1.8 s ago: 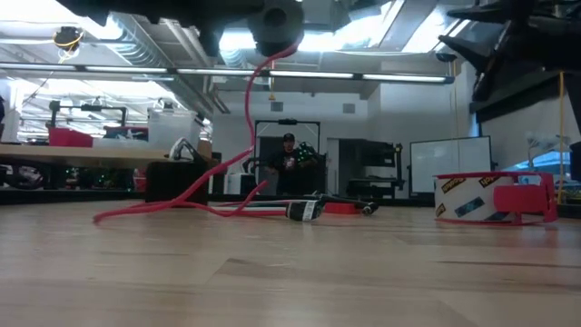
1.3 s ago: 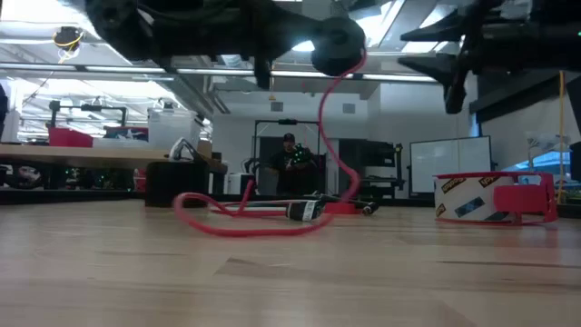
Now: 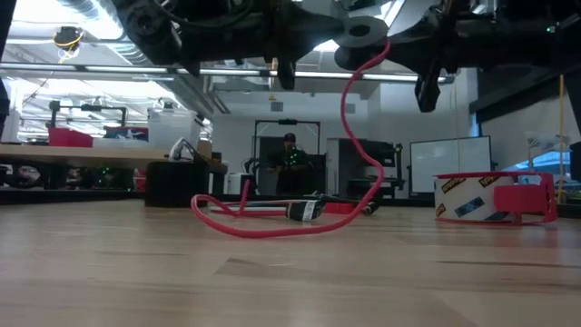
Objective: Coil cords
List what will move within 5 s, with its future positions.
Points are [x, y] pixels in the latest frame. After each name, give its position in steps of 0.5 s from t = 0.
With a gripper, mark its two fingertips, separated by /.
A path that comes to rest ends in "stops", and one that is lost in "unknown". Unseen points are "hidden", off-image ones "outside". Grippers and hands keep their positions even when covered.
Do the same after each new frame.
gray spool: [360, 43] [358, 50] [357, 52] [358, 44] [360, 39] [360, 37] [360, 37] [361, 28] [360, 26] [361, 16] [364, 4]
red cord: [311, 195] [315, 195] [317, 194] [317, 191] [320, 189] [321, 189] [321, 189] [321, 186] [335, 180] [339, 176] [333, 171]
robot's left gripper: [343, 28]/[343, 28] [340, 34]/[340, 34] [334, 59]/[334, 59] [338, 35]/[338, 34] [341, 37]/[342, 33] [341, 33]/[345, 23] [341, 36]/[346, 23] [329, 39]/[333, 26] [319, 69]/[322, 55] [342, 112]/[350, 103] [361, 118]/[370, 106]
robot's right gripper: [372, 48]/[371, 49] [371, 50]/[371, 51] [371, 54]/[371, 54] [372, 45]/[372, 45] [372, 45]/[372, 45] [372, 42]/[372, 42] [372, 42]/[372, 43] [372, 37]/[372, 37] [371, 42]/[371, 42] [374, 26]/[374, 26] [379, 6]/[379, 7]

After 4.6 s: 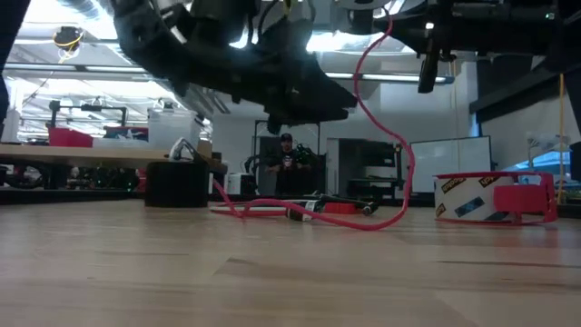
gray spool: [361, 14] [365, 2] [365, 0] [366, 0] [366, 0] [366, 0] [366, 0] hidden hidden hidden [367, 31]
red cord: [339, 175] [331, 170] [330, 168] [330, 168] [329, 168] [330, 168] [330, 168] [328, 166] [324, 165] [320, 165] [314, 169]
robot's left gripper: [347, 114]/[355, 105] [368, 115]/[377, 103] [383, 131]/[395, 121] [399, 126]/[412, 116] [403, 135]/[409, 131] [404, 141]/[405, 141] [403, 147]/[410, 143] [397, 149]/[407, 144] [402, 148]/[403, 147] [392, 169]/[392, 169] [315, 183]/[315, 183]
robot's right gripper: [374, 25]/[374, 25] [379, 6]/[379, 6] outside/[378, 0] outside outside outside outside outside outside [377, 3]/[377, 3] [382, 39]/[382, 40]

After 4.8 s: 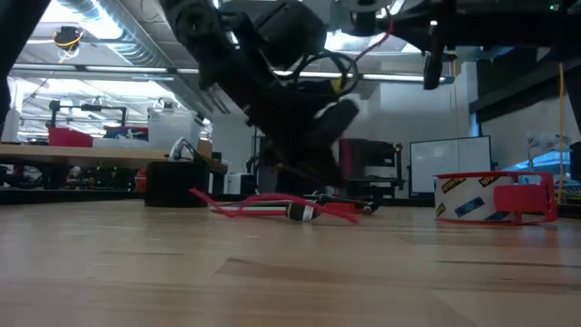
gray spool: [362, 15] [374, 56] [386, 98] [394, 108] [404, 110] [408, 130] [404, 141] [399, 148] [393, 154] [382, 143] [369, 118]
red cord: [318, 165] [309, 174] [300, 182] [299, 181] [305, 165] [297, 121] [297, 115] [300, 120] [305, 119] [310, 97] [304, 87]
robot's left gripper: [343, 184]/[343, 184] [303, 184]/[303, 184] [300, 183]/[300, 183] [301, 172]/[301, 172] [301, 157]/[301, 157] [340, 109]/[340, 109] [349, 100]/[349, 100] [352, 126]/[352, 126] [360, 115]/[360, 115] [377, 73]/[377, 73] [381, 64]/[381, 64]
robot's right gripper: [377, 25]/[377, 25] [386, 72]/[386, 73] [399, 106]/[399, 106] [404, 114]/[404, 114] [412, 111]/[412, 111] [418, 134]/[418, 134] [414, 135]/[414, 136] [412, 142]/[413, 142] [405, 157]/[405, 157] [399, 151]/[399, 151] [382, 122]/[382, 123]

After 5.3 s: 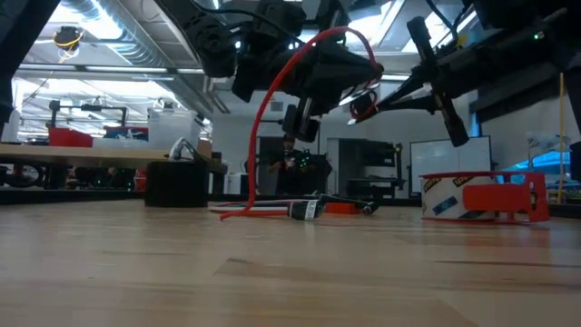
gray spool: [363, 106] [366, 100] [368, 94] [370, 88] [375, 78] [379, 68] [383, 58] [405, 85] [413, 124] [403, 138] [386, 142]
red cord: [302, 84] [304, 98] [306, 112] [308, 126] [311, 132] [314, 138] [318, 144] [319, 148] [304, 136] [301, 134] [298, 131]
robot's left gripper: [380, 69]/[380, 69] [378, 92]/[378, 92] [390, 85]/[390, 85] [386, 101]/[386, 101] [367, 115]/[367, 115] [355, 117]/[355, 117] [333, 141]/[333, 141] [335, 140]/[335, 140] [325, 138]/[325, 138] [332, 128]/[332, 128] [341, 118]/[341, 118]
robot's right gripper: [377, 109]/[378, 109] [375, 98]/[376, 98] [368, 96]/[368, 96] [368, 97]/[368, 97] [374, 90]/[374, 90] [382, 68]/[382, 69] [394, 65]/[394, 65] [413, 93]/[414, 94] [424, 130]/[424, 130] [415, 132]/[416, 133] [395, 147]/[396, 148]

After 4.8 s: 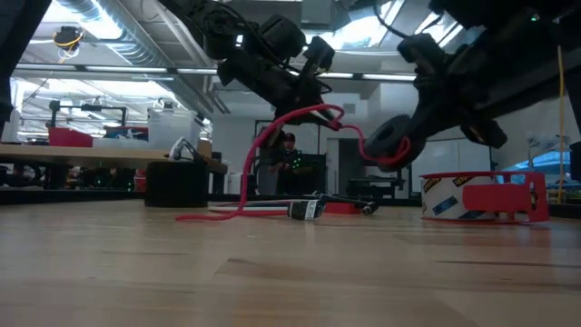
gray spool: [393, 143] [376, 141] [386, 147] [389, 148] [374, 131] [375, 102] [396, 87] [423, 97] [423, 111] [413, 121] [396, 125]
red cord: [300, 136] [294, 124] [301, 109] [299, 93] [281, 89] [273, 107] [286, 124] [300, 136] [300, 142] [295, 146] [295, 138]
robot's left gripper: [337, 127]/[337, 127] [332, 122]/[332, 122] [335, 117]/[335, 117] [366, 58]/[366, 58] [356, 69]/[356, 69] [320, 129]/[320, 129] [304, 154]/[304, 154] [315, 151]/[315, 151] [315, 154]/[315, 154] [328, 141]/[328, 141] [334, 133]/[334, 133]
robot's right gripper: [405, 144]/[405, 144] [389, 138]/[389, 138] [401, 147]/[401, 147] [401, 147]/[402, 147] [382, 131]/[382, 131] [384, 99]/[385, 100] [408, 98]/[408, 99] [441, 92]/[441, 92] [436, 110]/[436, 110] [429, 130]/[430, 130] [413, 130]/[414, 131]

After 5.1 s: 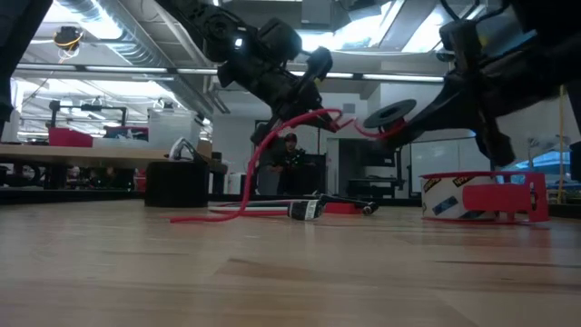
gray spool: [392, 125] [389, 140] [390, 140] [387, 136] [381, 133] [375, 136] [373, 134] [372, 132] [369, 124] [373, 111] [382, 105]
red cord: [296, 136] [298, 133] [310, 131] [319, 129] [328, 139] [335, 170] [330, 163] [329, 161] [325, 157] [327, 152] [335, 147]
robot's left gripper: [335, 129]/[335, 129] [335, 126]/[335, 126] [344, 127]/[344, 127] [362, 106]/[362, 106] [371, 94]/[371, 94] [376, 81]/[376, 81] [378, 21]/[378, 21] outside outside [330, 49]/[327, 25] [257, 134]/[255, 129]
robot's right gripper: [409, 129]/[409, 130] [406, 142]/[406, 142] [406, 142]/[407, 142] [405, 141]/[405, 141] [398, 137]/[398, 137] [387, 132]/[387, 132] [389, 136]/[389, 136] [388, 135]/[388, 135] [384, 127]/[384, 127] [388, 116]/[388, 116] [396, 110]/[396, 110]

